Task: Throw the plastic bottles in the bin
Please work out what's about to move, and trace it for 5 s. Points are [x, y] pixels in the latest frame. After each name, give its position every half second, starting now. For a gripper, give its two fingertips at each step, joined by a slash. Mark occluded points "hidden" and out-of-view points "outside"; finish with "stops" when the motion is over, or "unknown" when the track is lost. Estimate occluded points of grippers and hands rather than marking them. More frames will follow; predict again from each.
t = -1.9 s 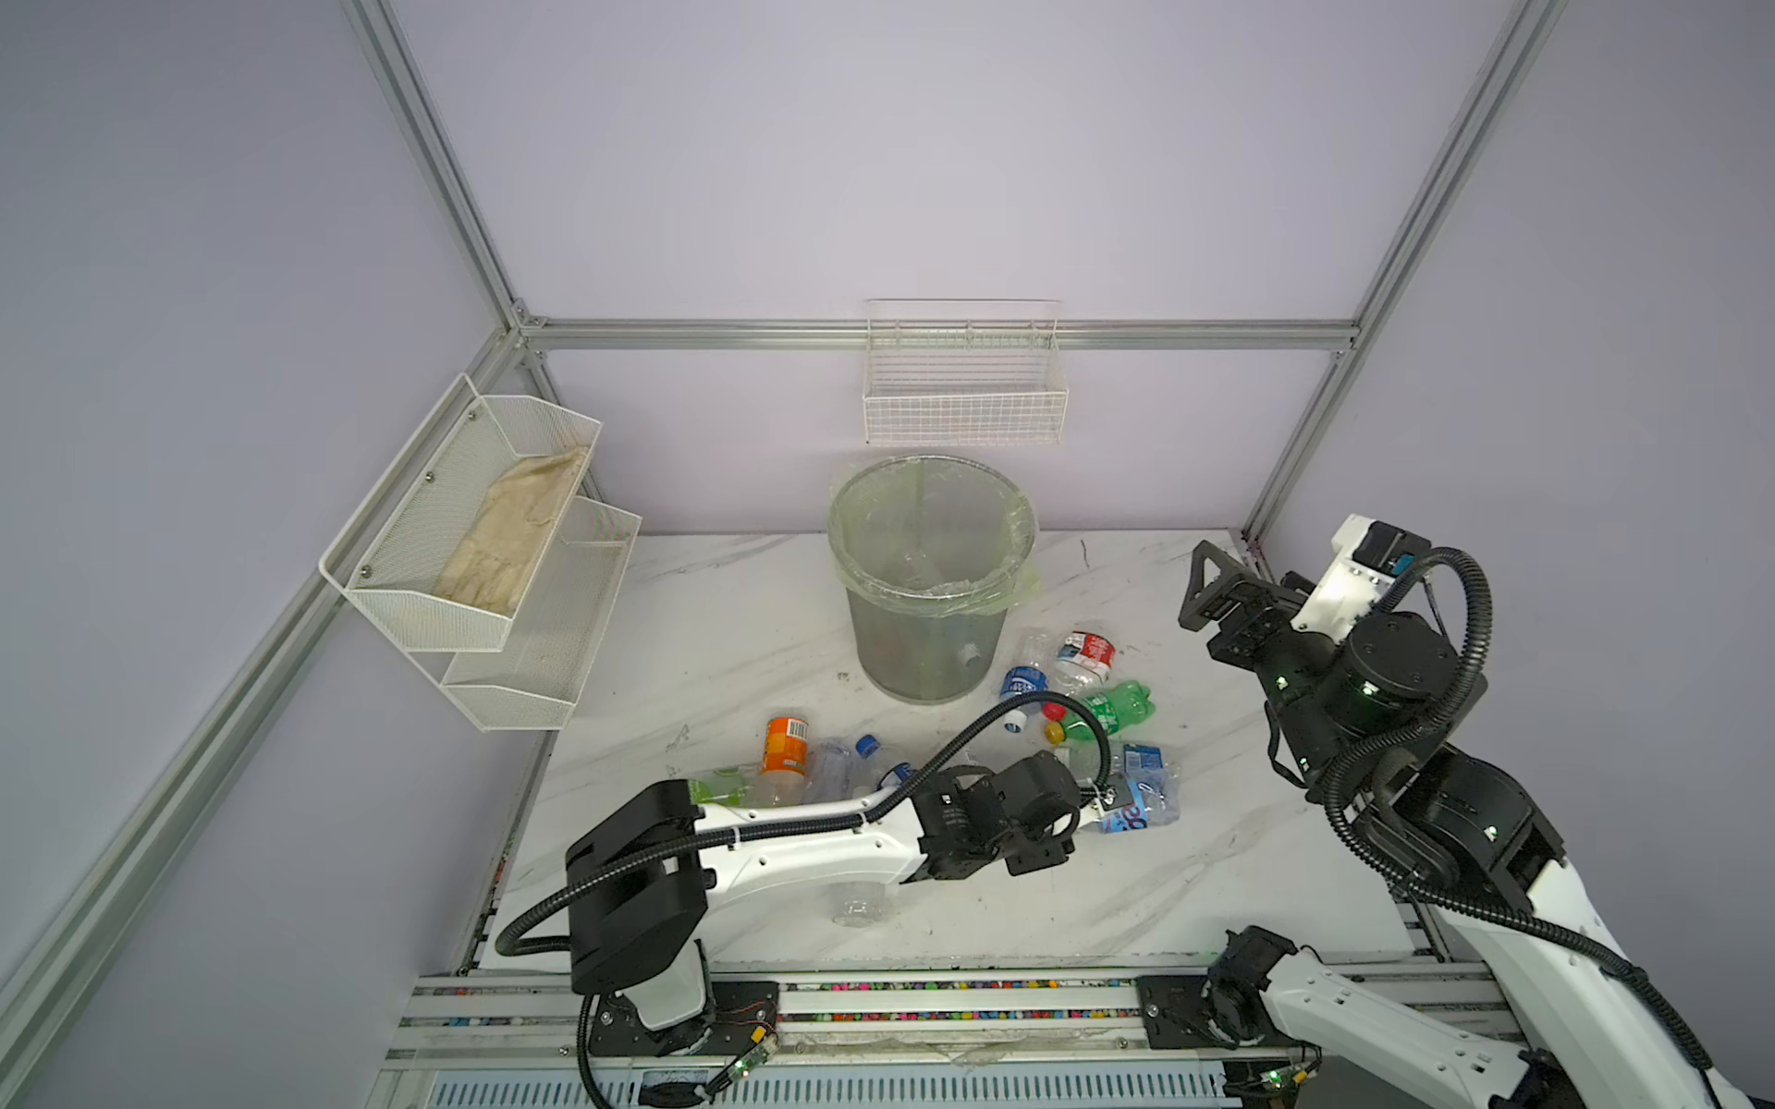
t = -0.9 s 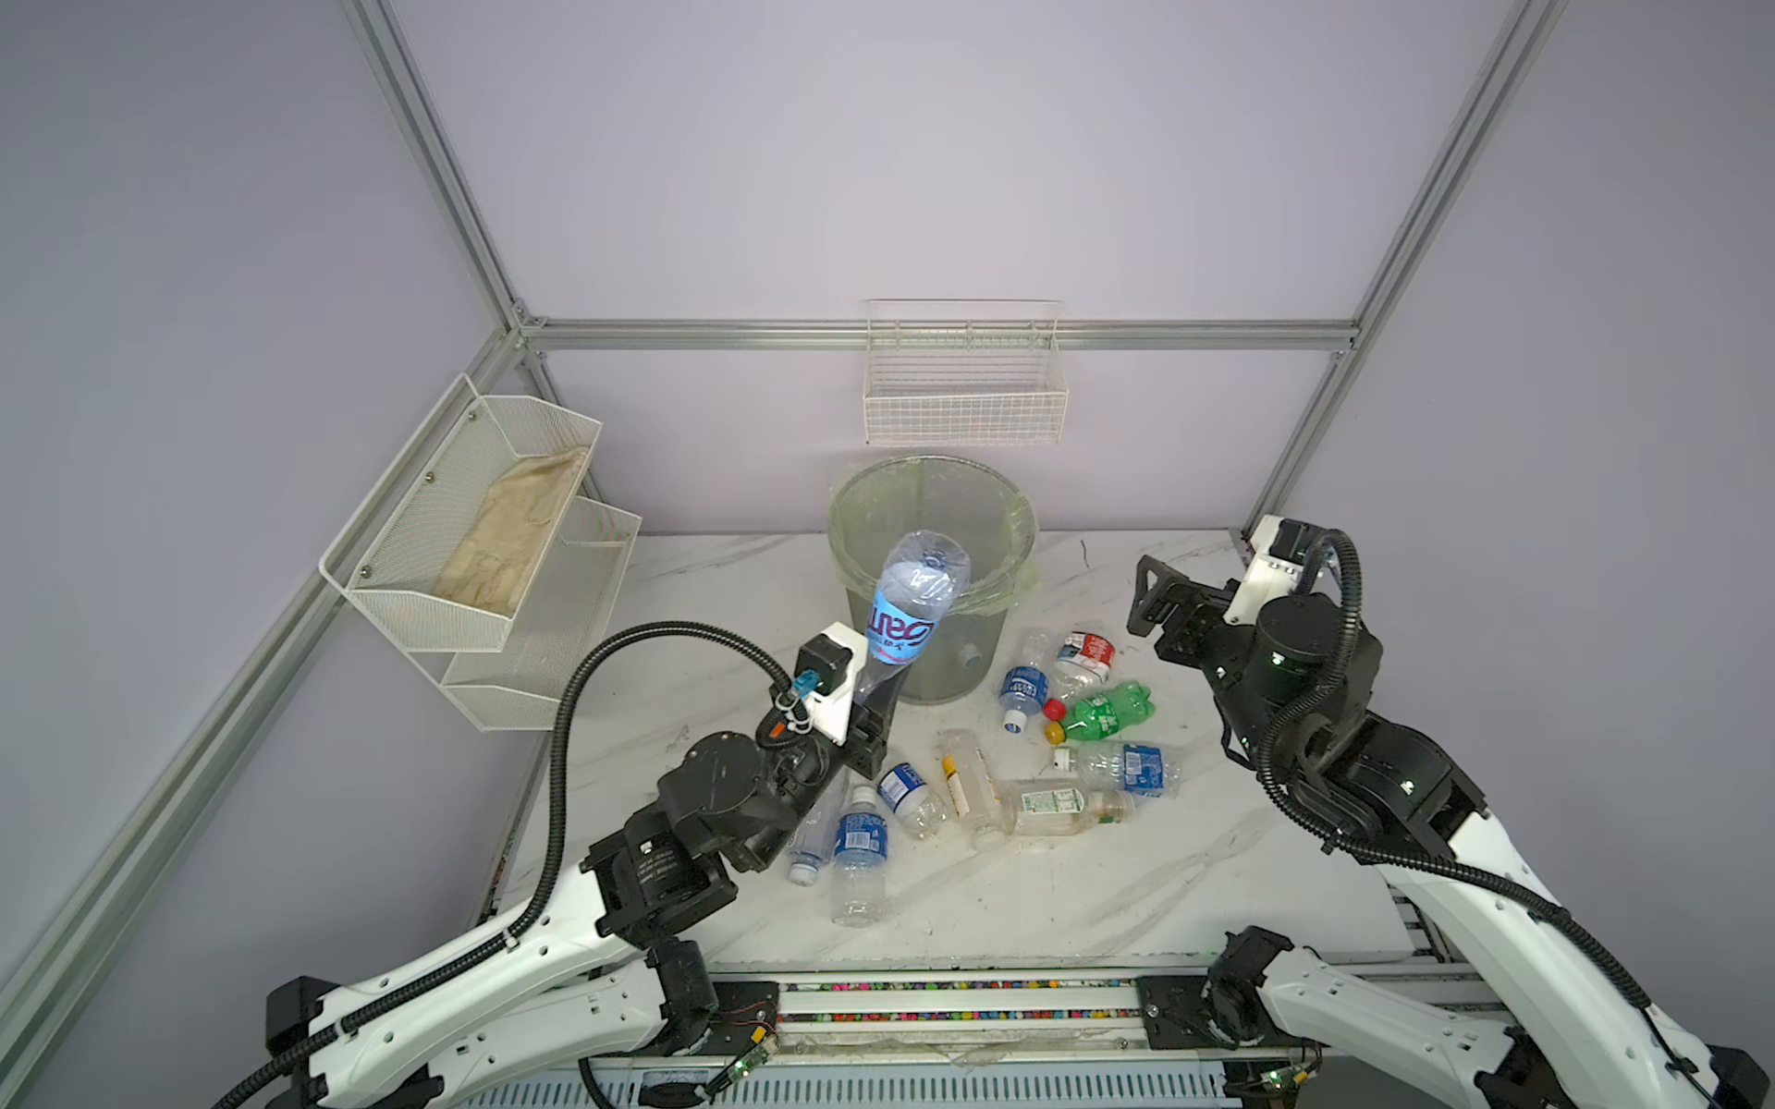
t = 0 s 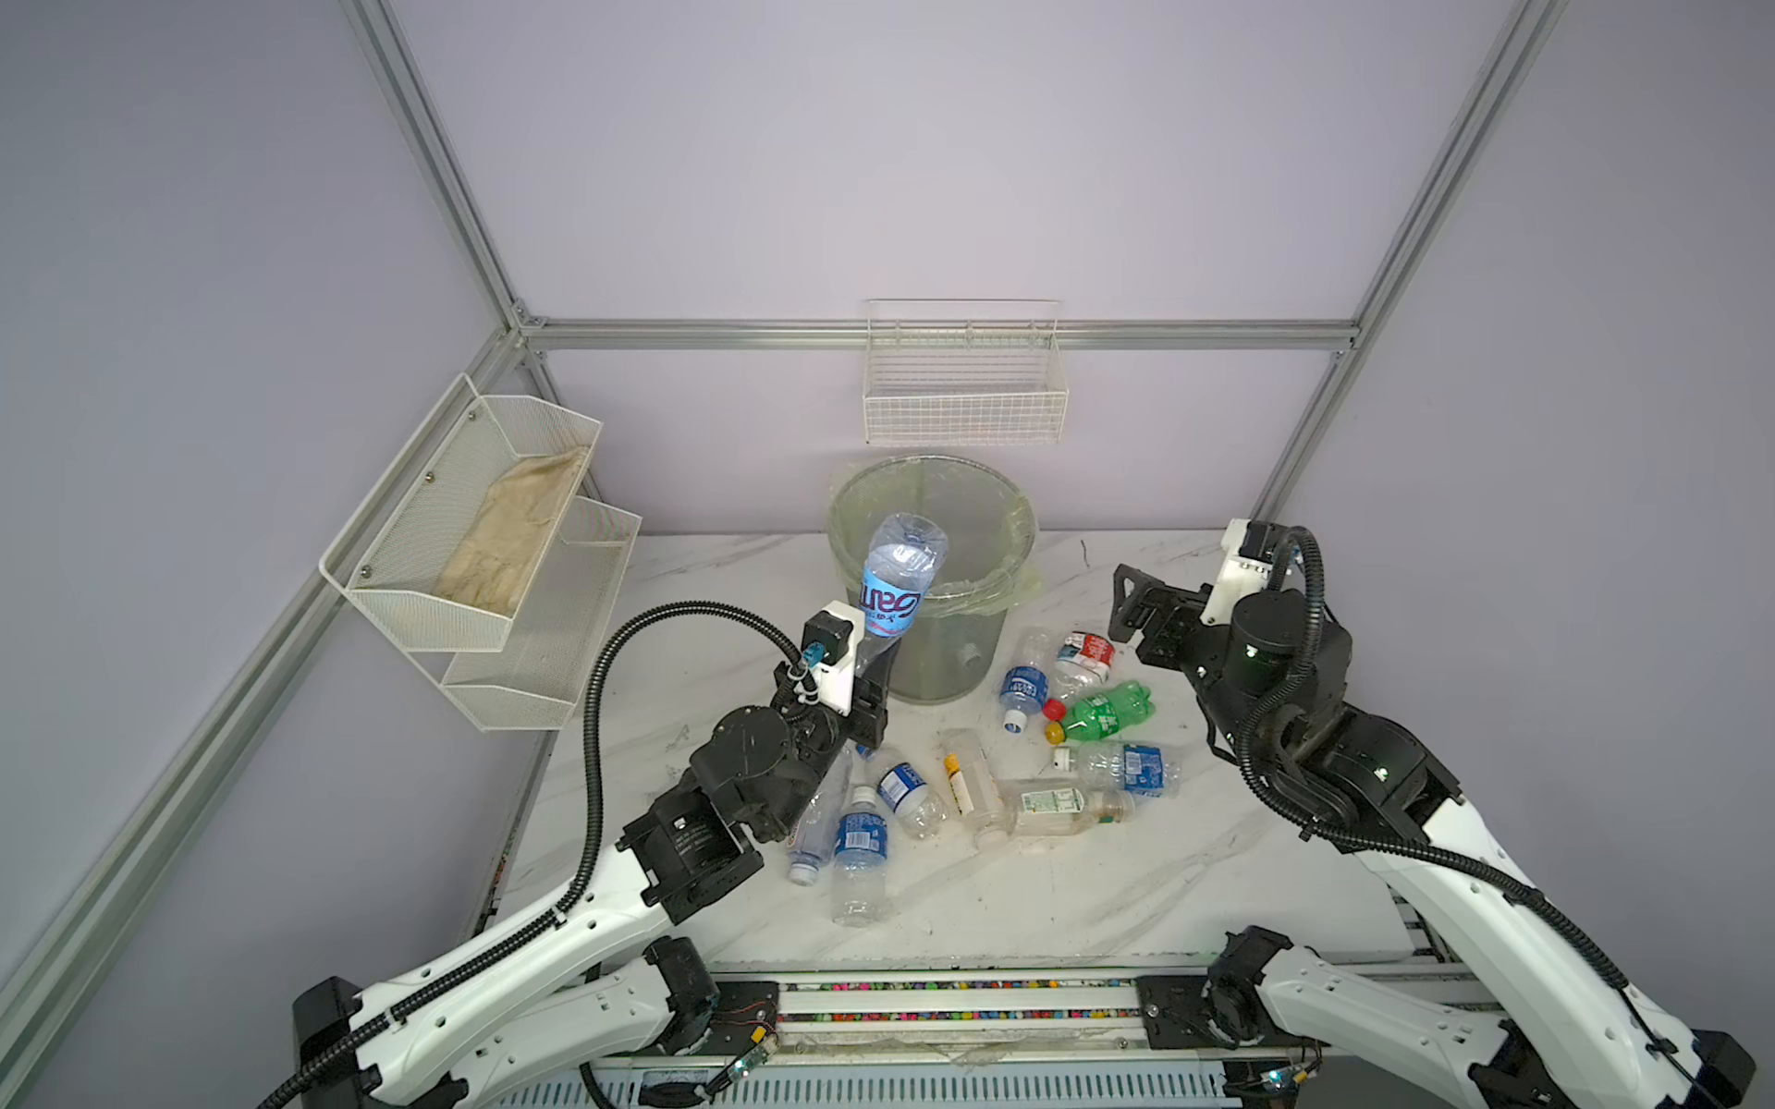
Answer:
clear bottle with blue and purple label: [896, 585] [904, 494] [924, 566] stops
blue-label bottle with white cap: [860, 854] [860, 854] [860, 854] [860, 854] [860, 854] [860, 854] [860, 854] [860, 854] [866, 852] [871, 851] [862, 807]
robot's left gripper: [860, 620]/[896, 635] [863, 497]/[940, 517] [807, 477]/[898, 500] [786, 537]/[874, 560] [746, 626]/[831, 636] [707, 687]/[790, 675] [697, 723]/[772, 696] [691, 733]/[765, 703] [686, 742]/[760, 712] stops
robot's right gripper: [1119, 569]/[1198, 589] [1122, 569]/[1201, 588] [1116, 570]/[1194, 588] [1070, 586]/[1145, 594] [1007, 660]/[1069, 660] [940, 707]/[996, 701] [848, 822]/[903, 804] [822, 851]/[880, 839] [833, 856]/[891, 848] [845, 855]/[886, 851] [844, 819]/[884, 814]

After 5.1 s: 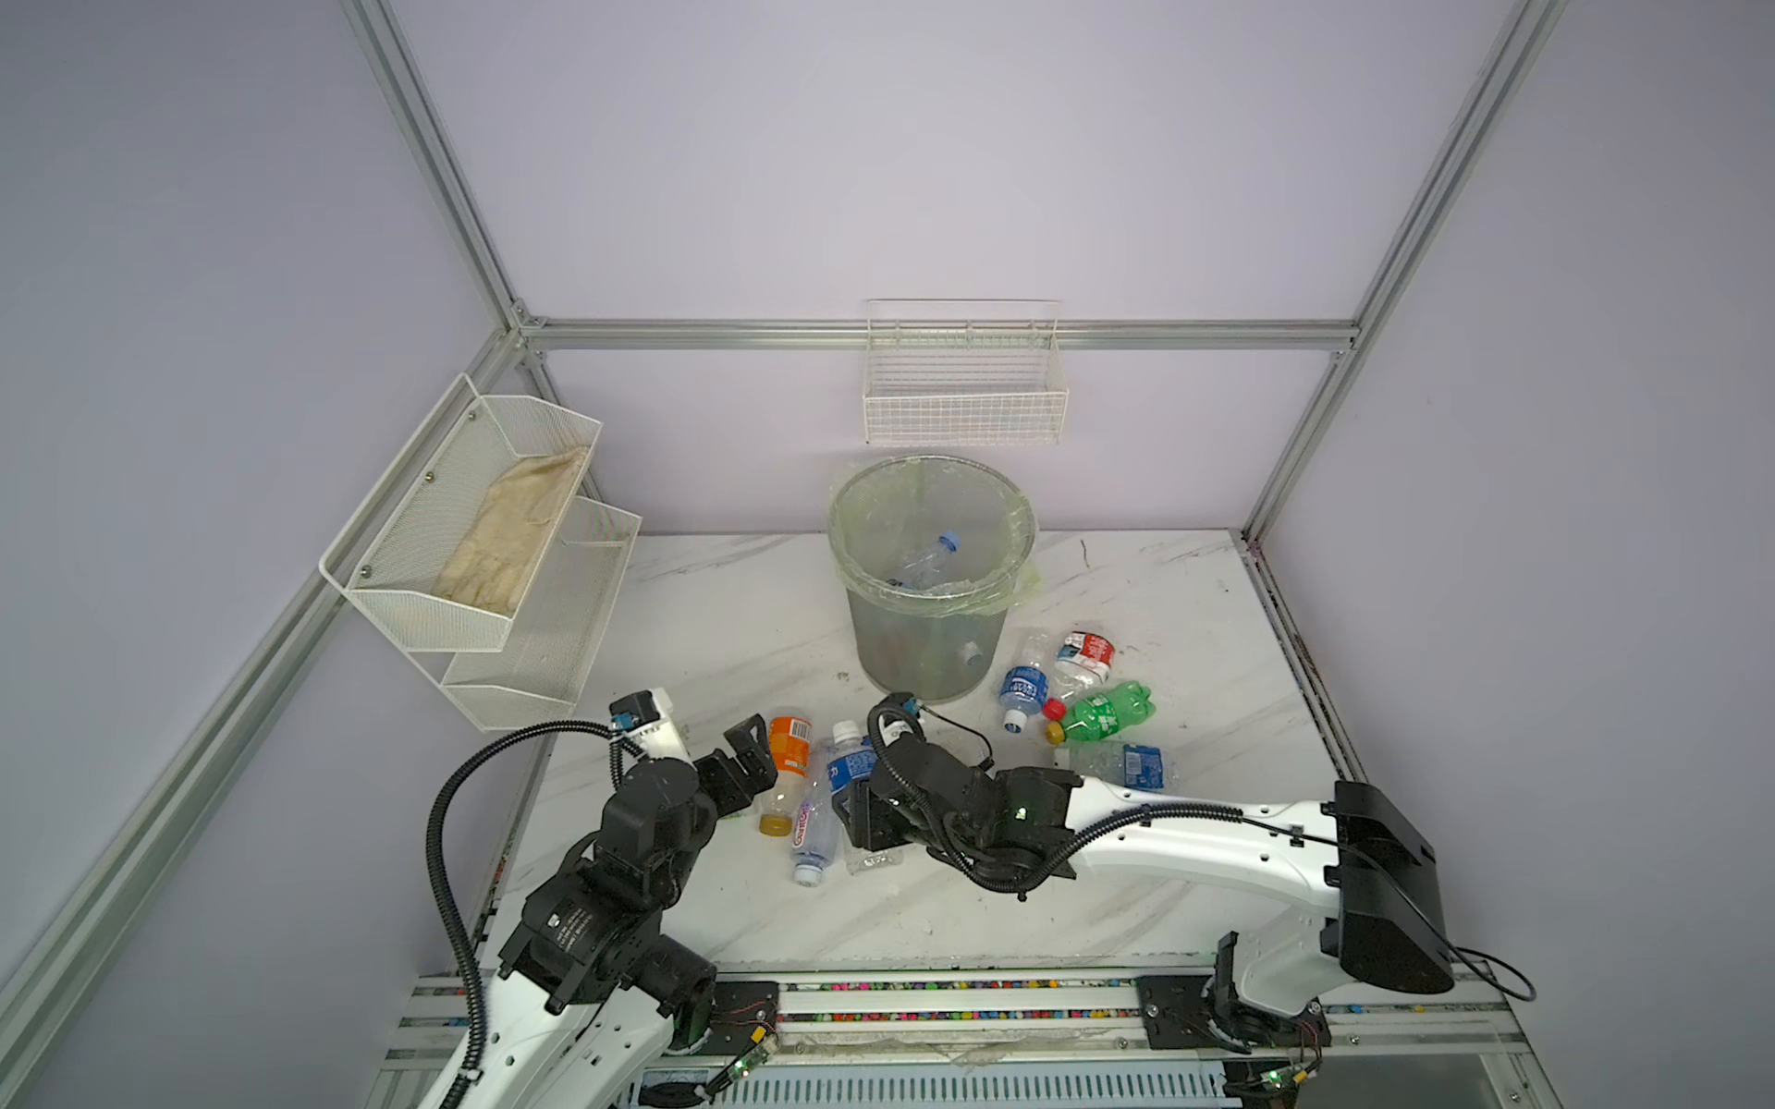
blue-label bottle with white cap: [860, 796] [890, 702] [1012, 591] [1021, 574] [1015, 449] [968, 560] [940, 627] stops
robot's left gripper: [689, 750]/[761, 720] [720, 748]/[786, 724] [749, 733]/[811, 715] [760, 724]/[820, 709] [764, 725]/[823, 712] [762, 725]/[821, 713] [776, 732]/[835, 719] [821, 761]/[884, 759] [896, 761]/[962, 782] [936, 758]/[1000, 774] [939, 761]/[1003, 773]
robot's right gripper: [835, 802]/[875, 796] [855, 707]/[897, 694] [976, 600]/[1024, 591] [986, 582]/[1035, 574] [981, 458]/[1024, 458] [931, 510]/[1010, 501] [965, 518]/[1045, 510] [1015, 538]/[1097, 537] [1050, 555]/[1131, 562] [1082, 564]/[1163, 577] [1088, 579]/[1167, 593]

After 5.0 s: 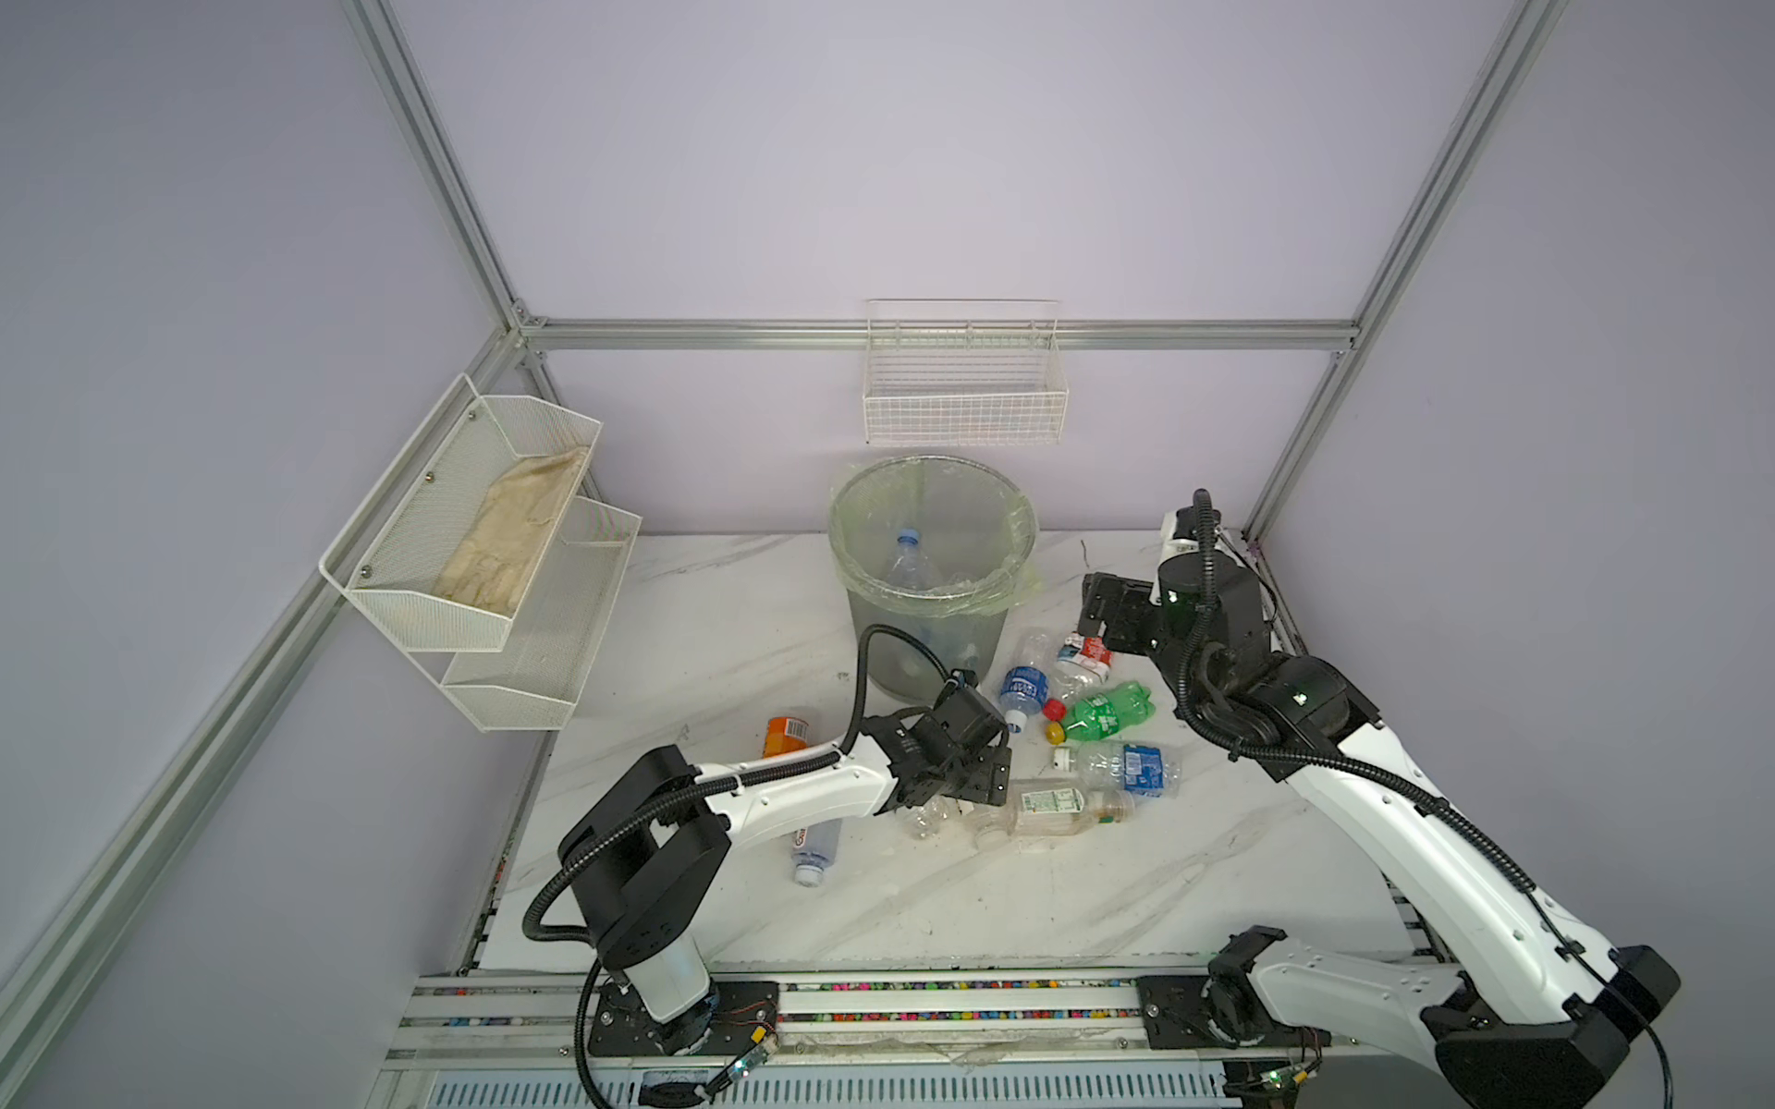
clear bottle with yellow label: [971, 787] [970, 788] [969, 790] [971, 783] [986, 747] [989, 715] [938, 701] [890, 675] [903, 610] [915, 545] [931, 567]
robot's left gripper: [939, 761]/[1003, 773] [948, 766]/[1002, 775] [956, 775]/[993, 781] [961, 763]/[999, 771] [988, 732]/[1031, 749] [975, 696]/[1022, 722] [921, 684]/[974, 714] [863, 661]/[922, 692] [871, 601]/[927, 628] [892, 532]/[942, 554] [895, 434]/[977, 461]

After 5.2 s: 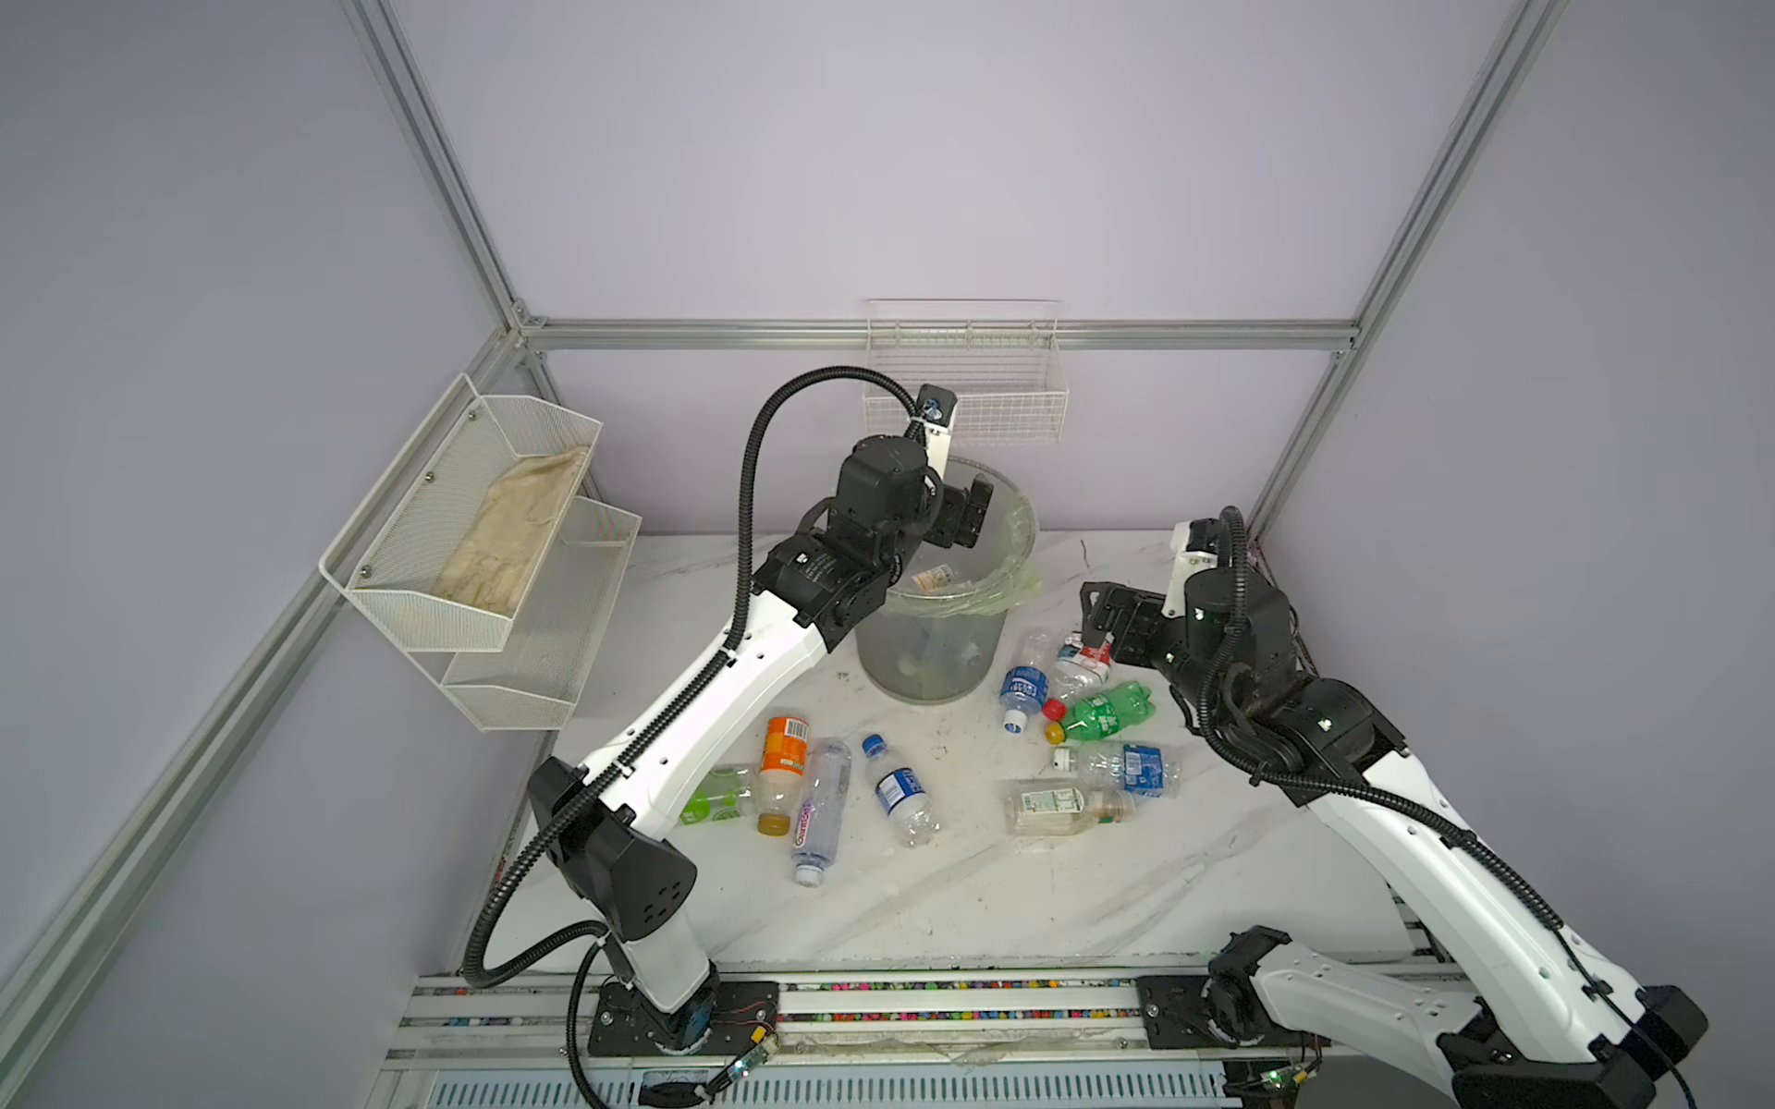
robot's left gripper: [896, 447]/[979, 475] [847, 430]/[942, 453] [809, 501]/[904, 523] [784, 559]/[876, 574] [777, 606]/[864, 616] [769, 652]/[852, 658] [766, 667]/[849, 672] stops
robot's right gripper: [1085, 587]/[1159, 603] [1078, 589]/[1151, 605] [1048, 602]/[1118, 620] [1048, 623]/[1113, 658] [1052, 645]/[1107, 693] [1062, 687]/[1104, 744] [1065, 693]/[1101, 751] [1106, 697]/[1130, 742] stops

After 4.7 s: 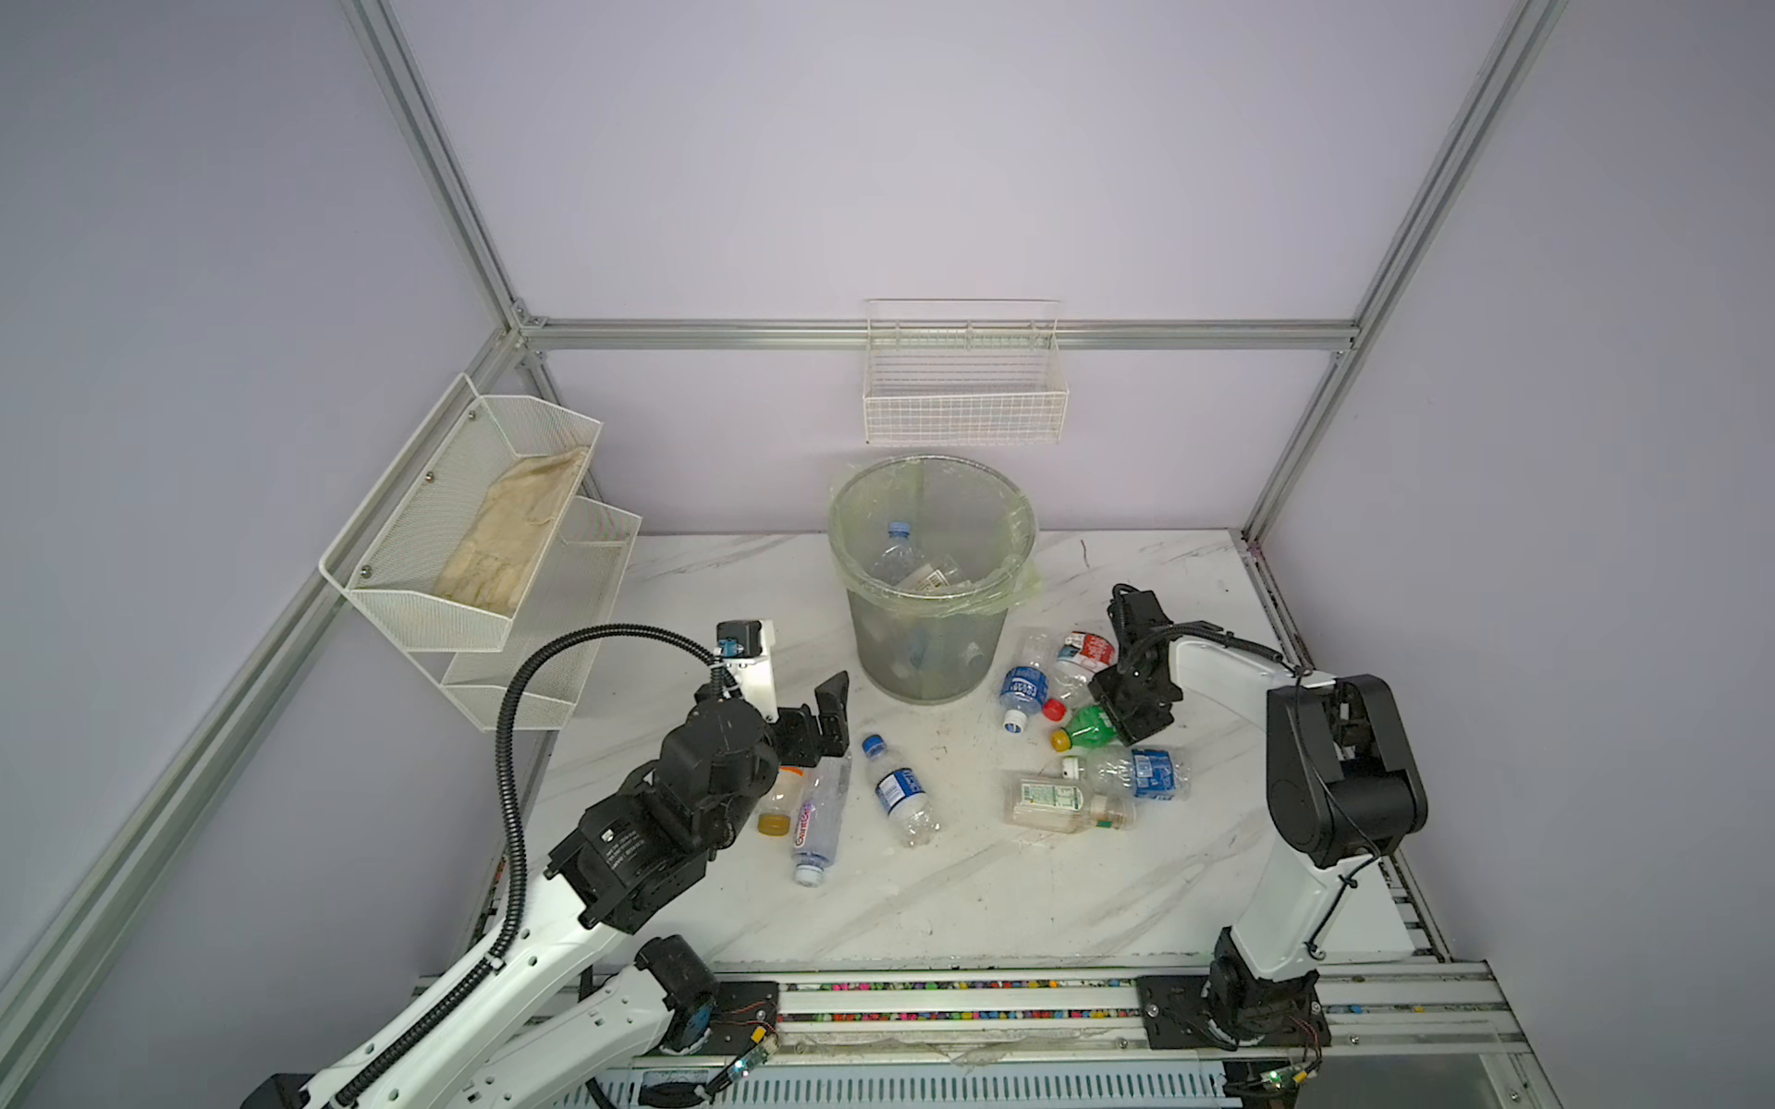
green bottle with yellow cap: [1109, 721] [1118, 704] [1157, 613] [1180, 596] [1197, 575] [1172, 541] [1083, 523] [996, 488] [910, 554] [937, 546] [951, 551]
robot's left gripper: [762, 673]/[845, 676] [758, 673]/[841, 676] [756, 674]/[840, 677] [757, 679]/[840, 682] [758, 682]/[840, 685] [764, 680]/[844, 687] [763, 682]/[843, 690] [759, 686]/[839, 694] [768, 688]/[847, 700] [763, 720]/[844, 724] [694, 751]/[769, 716]
robot's right gripper: [1104, 706]/[1124, 739] [1116, 685]/[1134, 718] [1146, 581]/[1166, 610] [1171, 546]/[1195, 557] [1169, 553]/[1195, 552] [1157, 505]/[1182, 506] [1055, 496]/[1082, 497] [968, 463]/[998, 467] [942, 460]/[1010, 466] [982, 467]/[1051, 473] [981, 496]/[1049, 499]

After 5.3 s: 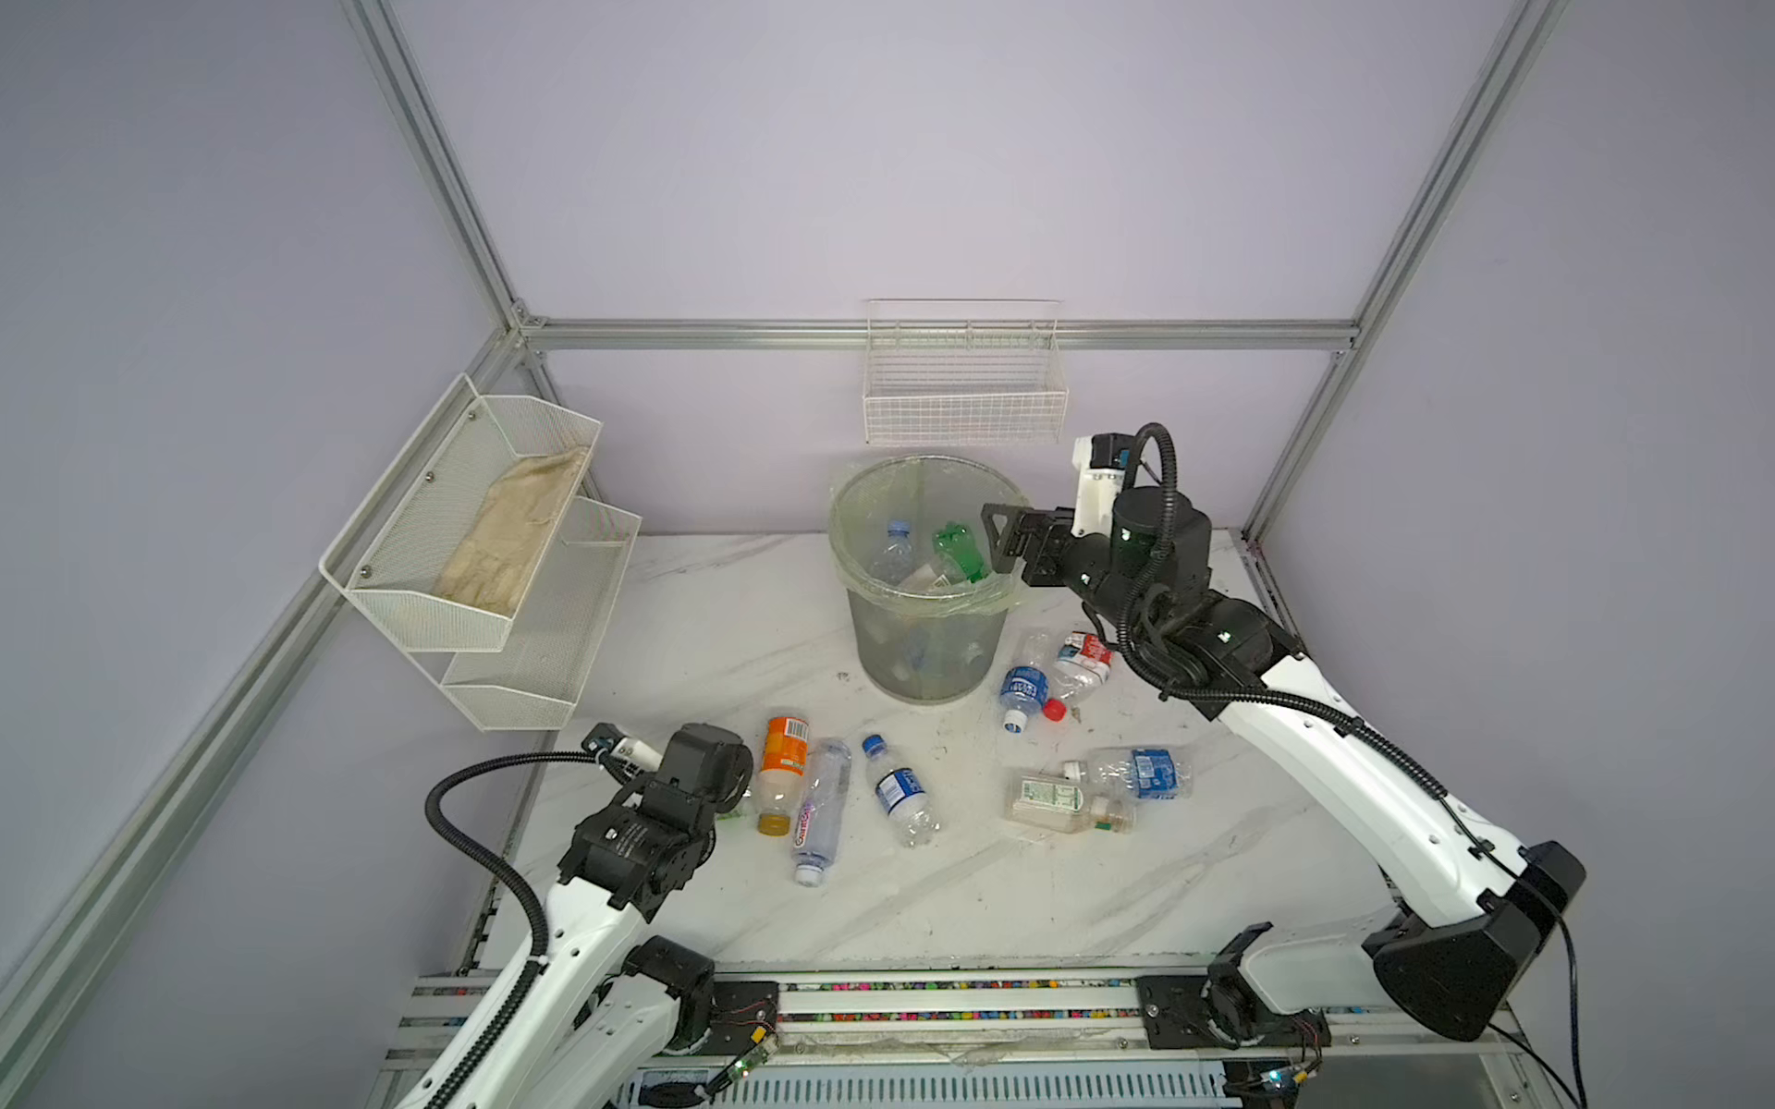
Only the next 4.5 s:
clear bottle with lime-green label: [710, 796] [710, 796] [710, 796] [710, 796] [710, 801] [692, 796] [675, 791] [659, 714] [716, 642] [787, 609]
robot's left gripper: [659, 808]/[714, 743] [679, 847]/[716, 773] [680, 830]/[705, 754] [687, 834]/[711, 761] [695, 837]/[713, 783] [703, 822]/[712, 793] [678, 816]/[689, 785] [666, 724]/[680, 699] [722, 623]/[739, 619] [796, 614]/[816, 619]
robot's right gripper: [984, 509]/[1053, 513] [995, 526]/[1064, 531] [994, 545]/[1063, 550] [999, 552]/[1067, 557] [1002, 557]/[1069, 563] [1007, 556]/[1076, 563] [1011, 562]/[1080, 568] stops

